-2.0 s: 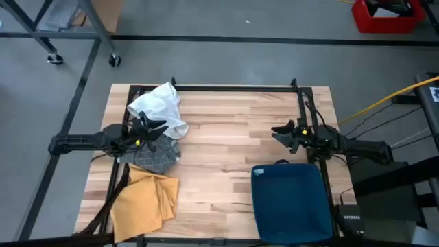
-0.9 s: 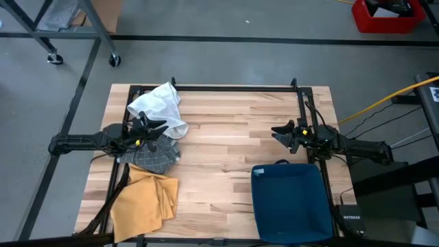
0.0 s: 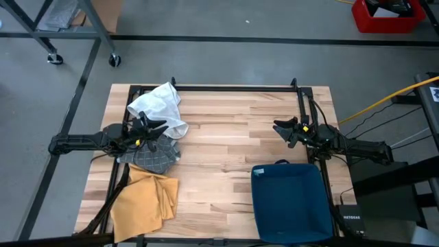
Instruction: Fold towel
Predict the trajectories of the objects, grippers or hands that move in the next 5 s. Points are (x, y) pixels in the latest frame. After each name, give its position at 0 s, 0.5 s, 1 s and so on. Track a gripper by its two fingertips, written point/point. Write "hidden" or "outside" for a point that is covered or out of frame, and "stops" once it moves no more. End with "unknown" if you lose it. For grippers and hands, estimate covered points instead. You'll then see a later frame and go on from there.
robot's left gripper: (168, 123)/(169, 128) (166, 120)/(167, 124) (144, 97)/(147, 101) (139, 104)/(141, 105) (140, 120)/(143, 119) (144, 122)/(147, 121) (146, 124)/(151, 124) (150, 122)/(154, 121) (164, 116)/(164, 117) (171, 111)/(171, 111) (174, 106)/(174, 106)
robot's right gripper: (272, 127)/(273, 122) (274, 122)/(276, 117) (276, 120)/(276, 116) (279, 117)/(279, 111) (259, 116)/(262, 108) (236, 117)/(240, 107) (232, 114)/(236, 104) (232, 114)/(236, 104) (229, 116)/(233, 106) (215, 122)/(218, 113) (204, 131)/(207, 121)

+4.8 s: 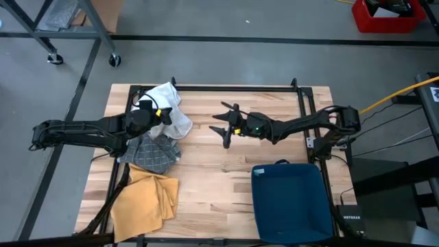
white checked towel: (162, 112) (163, 109) (165, 106) (164, 102) (164, 99) (168, 105) (171, 112) (172, 114) (173, 115) (176, 115) (183, 113)
robot's left gripper: (173, 109)/(173, 109) (174, 98)/(174, 98) (163, 78)/(163, 78) (152, 69)/(152, 69) (150, 61)/(150, 61) (176, 72)/(176, 72) (181, 81)/(181, 81) (186, 89)/(186, 89) (187, 91)/(187, 91) (187, 92)/(187, 92) (193, 101)/(196, 106)
robot's right gripper: (209, 128)/(212, 118) (202, 128)/(206, 119) (202, 128)/(206, 120) (201, 130)/(205, 122) (197, 128)/(202, 119) (192, 109)/(198, 99) (194, 102)/(201, 93) (192, 104)/(199, 93) (194, 102)/(197, 96) (201, 95)/(201, 94) (212, 85)/(212, 84)

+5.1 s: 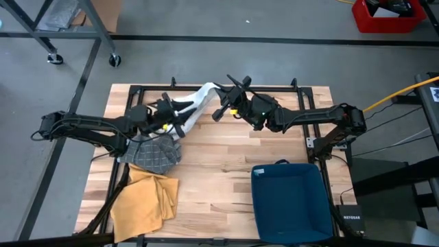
white checked towel: (184, 113) (186, 113) (187, 112) (187, 112) (187, 112) (186, 112) (196, 112) (212, 112) (221, 118) (228, 123) (228, 123)
robot's left gripper: (195, 104)/(197, 110) (190, 112)/(193, 118) (182, 117)/(185, 123) (178, 117)/(181, 123) (178, 117)/(181, 122) (172, 109)/(176, 113) (174, 111)/(174, 111) (178, 84)/(178, 84) (187, 97)/(188, 98) (201, 115)/(204, 120) (210, 127)/(212, 133)
robot's right gripper: (212, 84)/(212, 84) (212, 85)/(212, 85) (214, 85)/(214, 85) (213, 86)/(213, 86) (213, 86)/(213, 86) (213, 86)/(213, 86) (215, 84)/(215, 84) (236, 67)/(236, 67) (236, 73)/(236, 73) (228, 87)/(228, 87) (228, 88)/(228, 88)

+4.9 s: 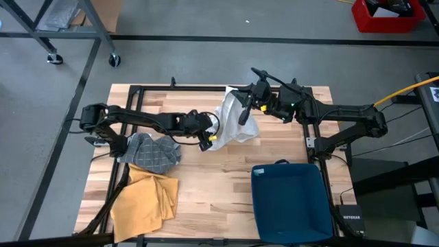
white checked towel: (228, 123) (228, 123) (228, 123) (228, 123) (228, 123) (228, 123) (222, 119) (217, 96) (222, 60) (219, 58) (213, 43)
robot's left gripper: (210, 128)/(212, 133) (209, 120)/(212, 125) (205, 123)/(208, 128) (207, 121)/(210, 126) (213, 123)/(216, 127) (213, 121)/(213, 122) (203, 101)/(203, 101) (175, 58)/(175, 58) (157, 20)/(157, 20) (153, 2)/(153, 2) outside
robot's right gripper: (228, 88)/(228, 88) (228, 88)/(228, 88) (228, 88)/(228, 88) (228, 88)/(228, 88) (228, 86)/(228, 86) (228, 87)/(228, 87) (240, 78)/(240, 78) (264, 43)/(264, 43) (283, 5)/(283, 5) outside outside

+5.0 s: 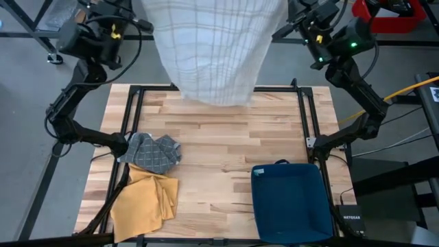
white checked towel: (213, 43) (226, 52) (228, 56) (222, 67) (216, 79) (216, 94) (217, 109) (218, 119) (216, 113) stops
robot's left gripper: outside (154, 4)/(154, 4) outside (154, 14)/(154, 14) (148, 45)/(148, 45) (156, 69)/(156, 69) (159, 92)/(159, 92) (155, 90)/(155, 90) (151, 79)/(151, 79) (154, 81)/(154, 81) (162, 85)/(162, 85)
robot's right gripper: outside outside outside (284, 7)/(284, 7) (279, 40)/(279, 39) (271, 65)/(271, 65) (268, 83)/(268, 83) (269, 85)/(269, 85) (272, 78)/(272, 78) (268, 77)/(268, 76) (266, 74)/(266, 74)

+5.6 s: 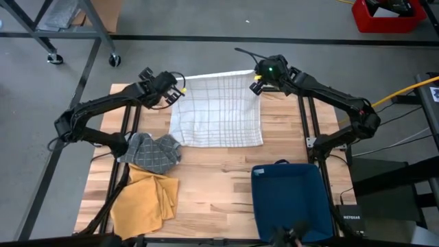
white checked towel: (216, 110) (217, 103) (216, 95) (216, 96) (215, 100) (215, 108) stops
robot's left gripper: (163, 79)/(163, 79) (167, 65)/(167, 65) (165, 53)/(165, 53) (164, 53)/(164, 53) (166, 72)/(166, 72) (166, 94)/(166, 94) (163, 105)/(163, 105) (165, 113)/(166, 115) (172, 110)/(174, 114) (189, 99)/(192, 102) (198, 106)/(201, 110)
robot's right gripper: (261, 69)/(261, 69) (264, 60)/(264, 60) (266, 52)/(266, 52) (264, 52)/(264, 52) (259, 68)/(259, 68) (258, 91)/(258, 91) (254, 104)/(254, 104) (257, 111)/(258, 108) (255, 112)/(256, 108) (246, 109)/(248, 104) (248, 111)/(250, 107)

